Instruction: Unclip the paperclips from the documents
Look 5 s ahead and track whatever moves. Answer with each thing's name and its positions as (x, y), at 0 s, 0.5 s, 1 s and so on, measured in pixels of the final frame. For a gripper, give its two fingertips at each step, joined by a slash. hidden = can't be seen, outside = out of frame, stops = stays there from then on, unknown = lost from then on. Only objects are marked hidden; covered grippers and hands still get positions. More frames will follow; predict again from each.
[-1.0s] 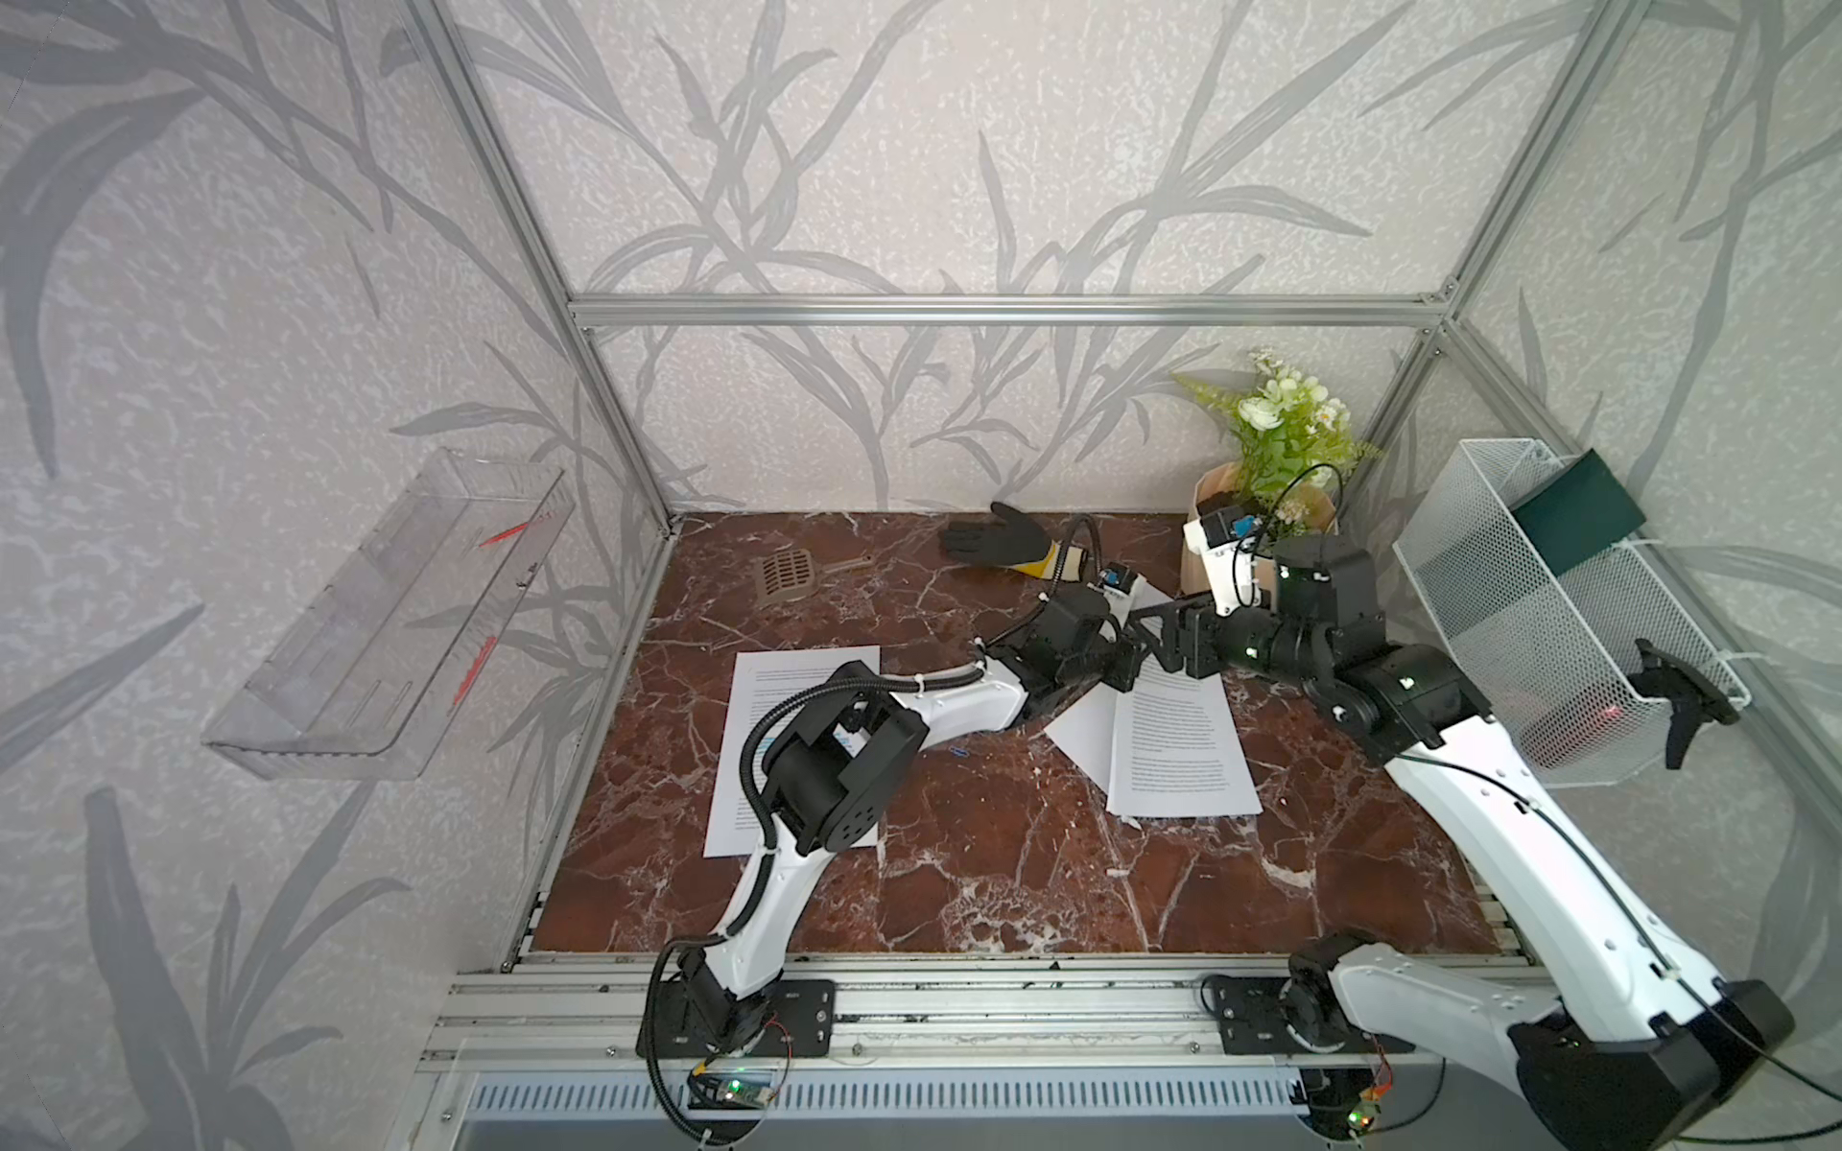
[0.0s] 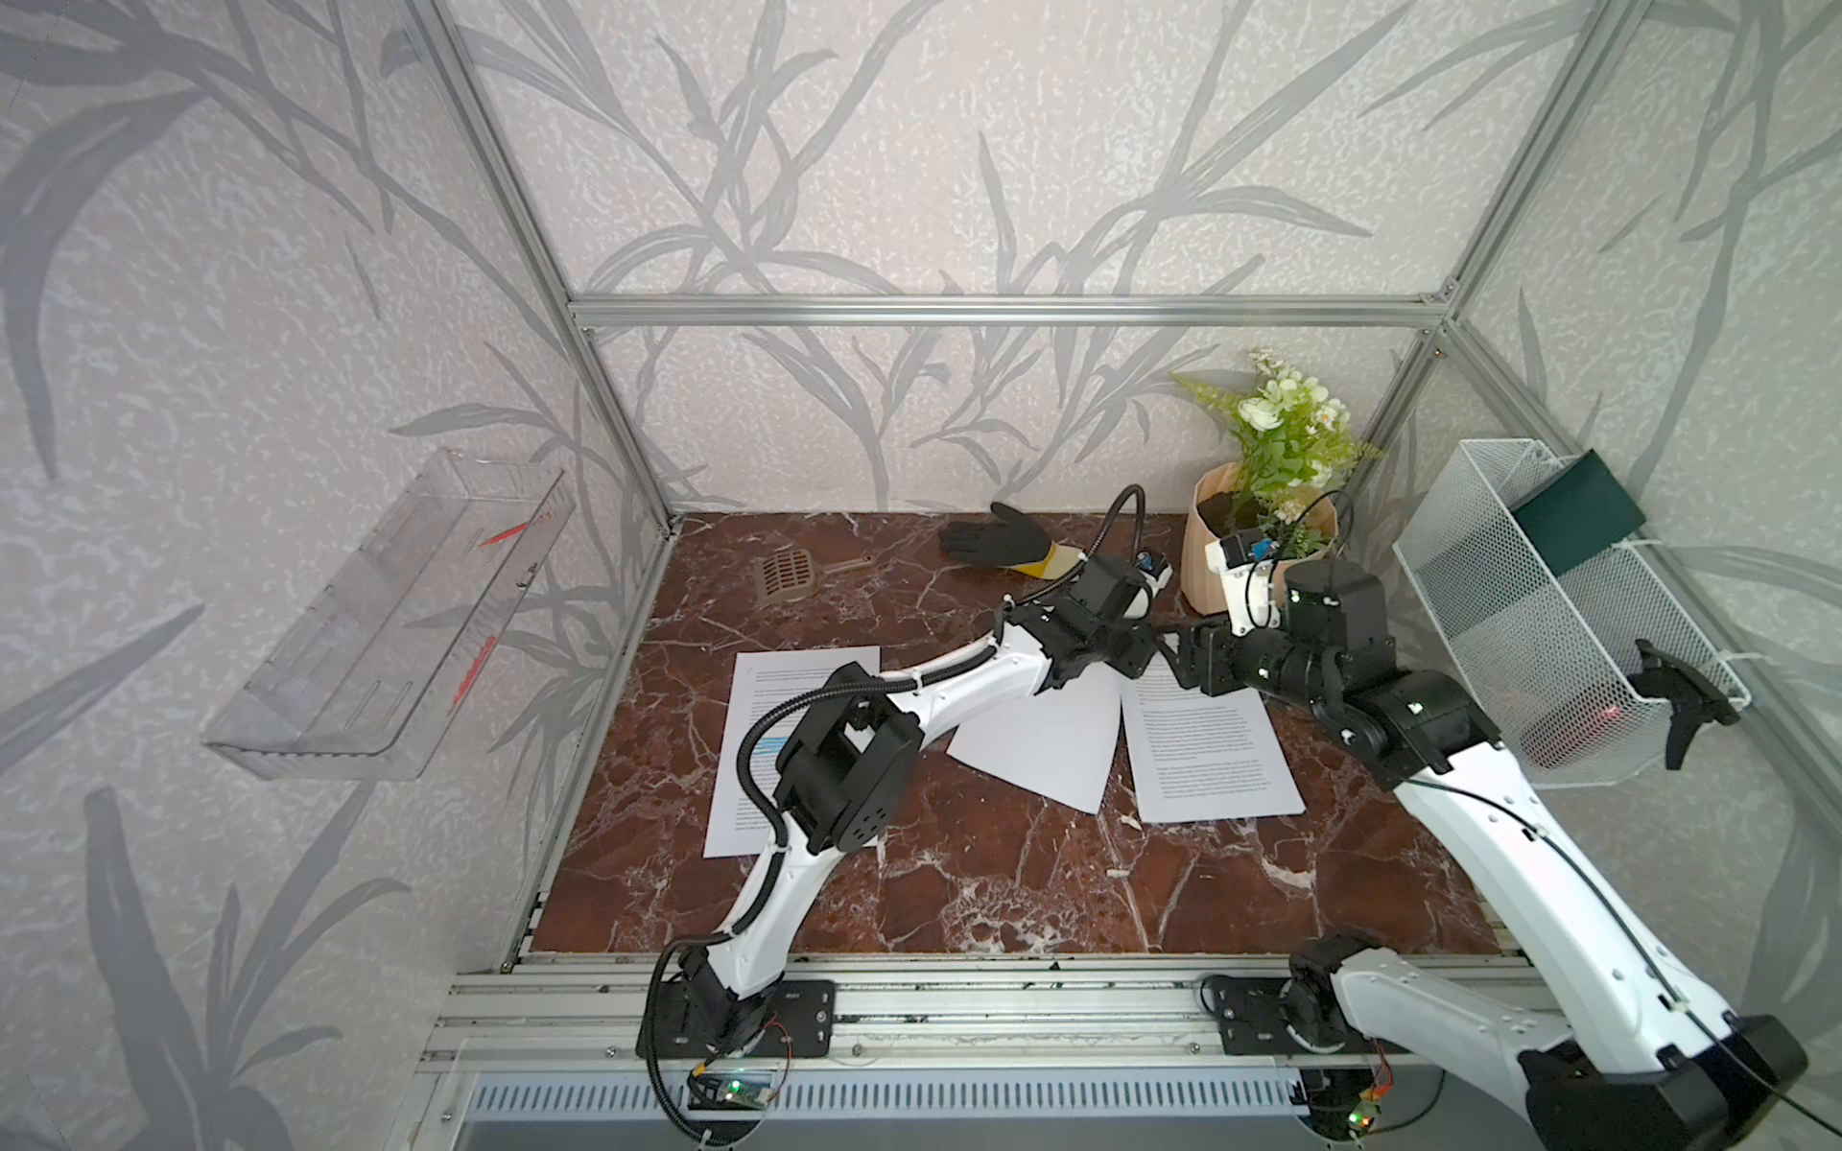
white multi-page text document: (1125, 719) (1125, 717) (1125, 716) (1125, 716) (1125, 716) (1125, 716) (1125, 715) (1125, 713) (1123, 708) (1125, 696) (1125, 680)
robot's left gripper: (1134, 628)/(1163, 645) (1120, 663)/(1147, 680) (1147, 669)/(1148, 670) (1147, 662)/(1160, 670) (1108, 640)/(1147, 642) (1113, 638)/(1143, 634) (1109, 671)/(1123, 670) (1133, 671)/(1134, 671) (1136, 655)/(1137, 655) (1141, 628)/(1143, 629) (1146, 611)/(1147, 611)

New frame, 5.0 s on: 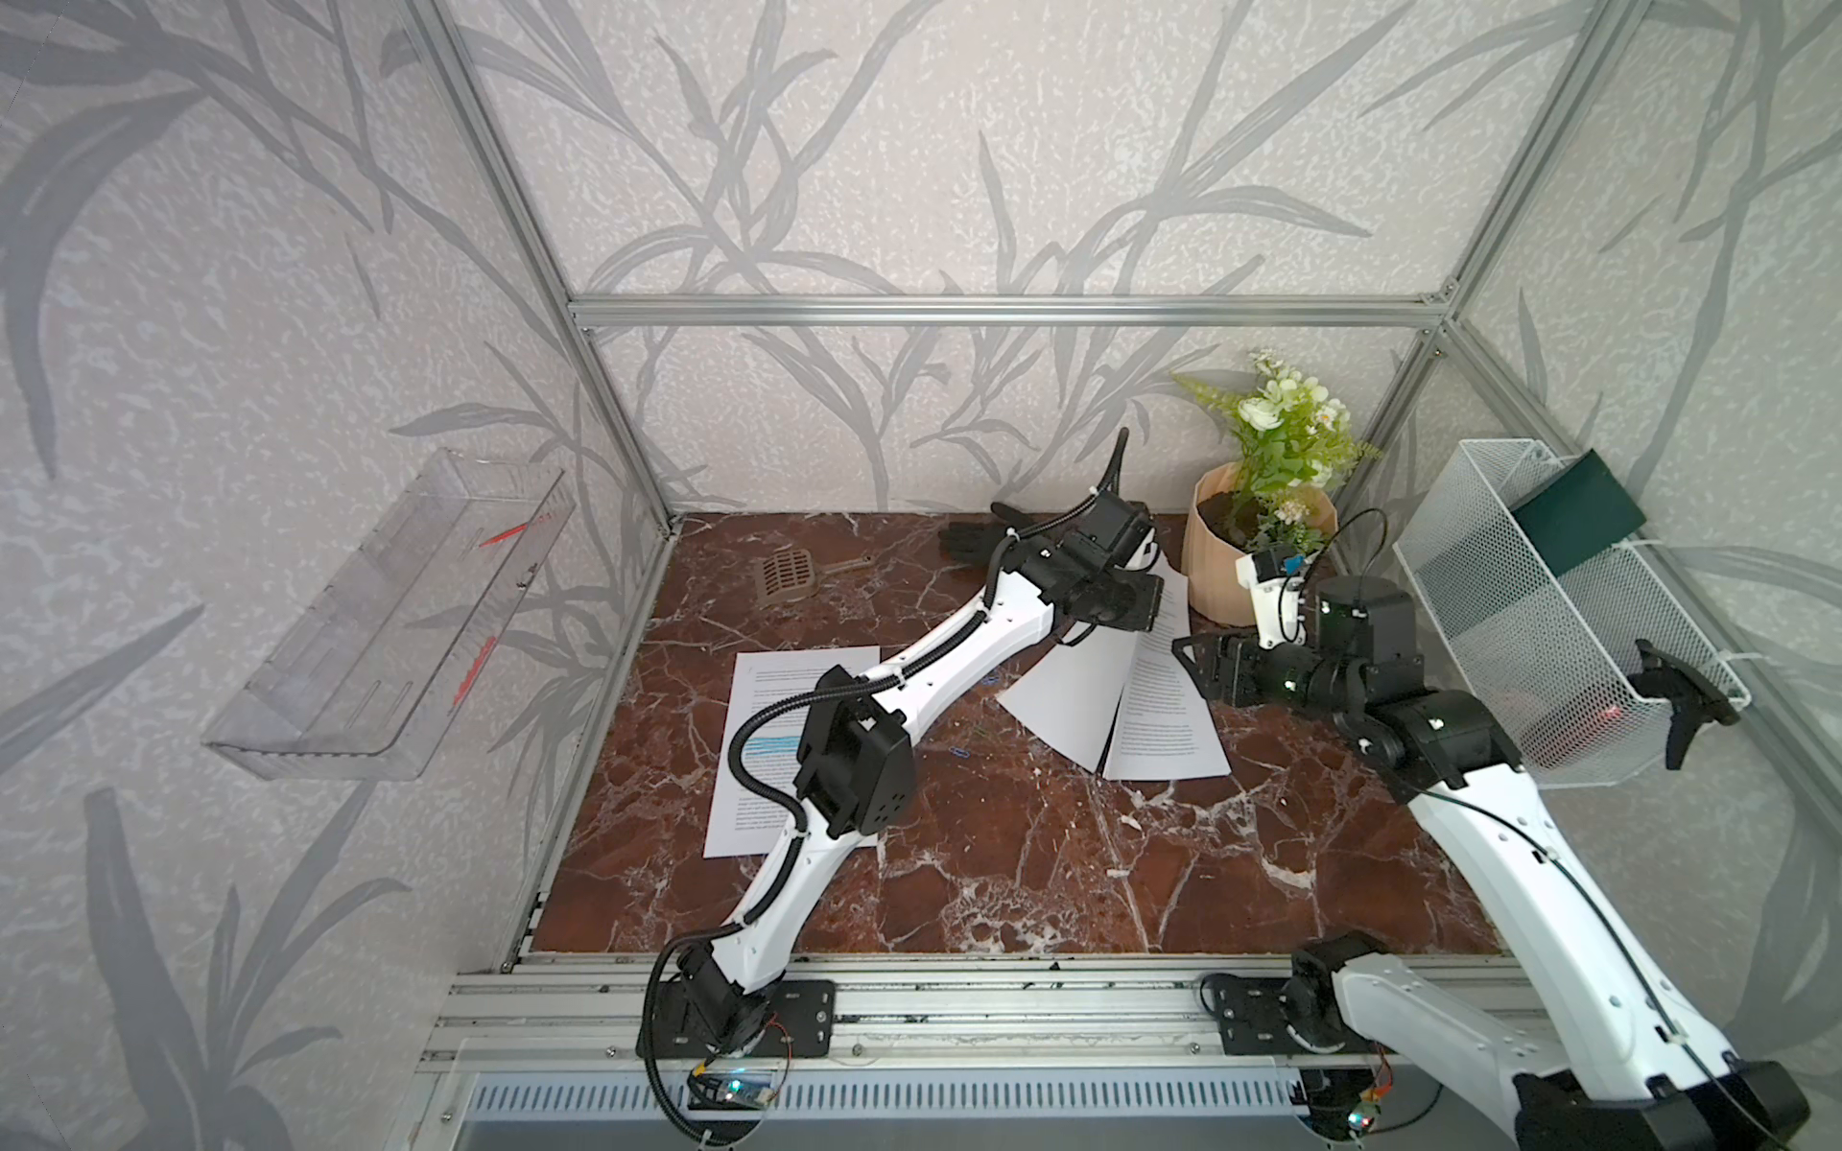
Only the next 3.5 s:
white multi-page text document: (1125, 679) (1140, 670) (1263, 686) (1223, 710) (1199, 730) stops
robot's left gripper: (1146, 609)/(1147, 610) (1187, 603)/(1188, 603) (1318, 593)/(1319, 593) (1127, 645)/(1128, 645) (1124, 672)/(1135, 671) (1013, 598)/(1082, 609) (721, 724)/(795, 723) (732, 693)/(801, 687)
robot's right gripper: (1175, 646)/(1221, 641) (1198, 627)/(1245, 625) (1254, 563)/(1304, 564) (1237, 572)/(1284, 576) (1228, 590)/(1273, 595) (1207, 610)/(1259, 614) (1188, 704)/(1244, 701) (1182, 673)/(1241, 665)

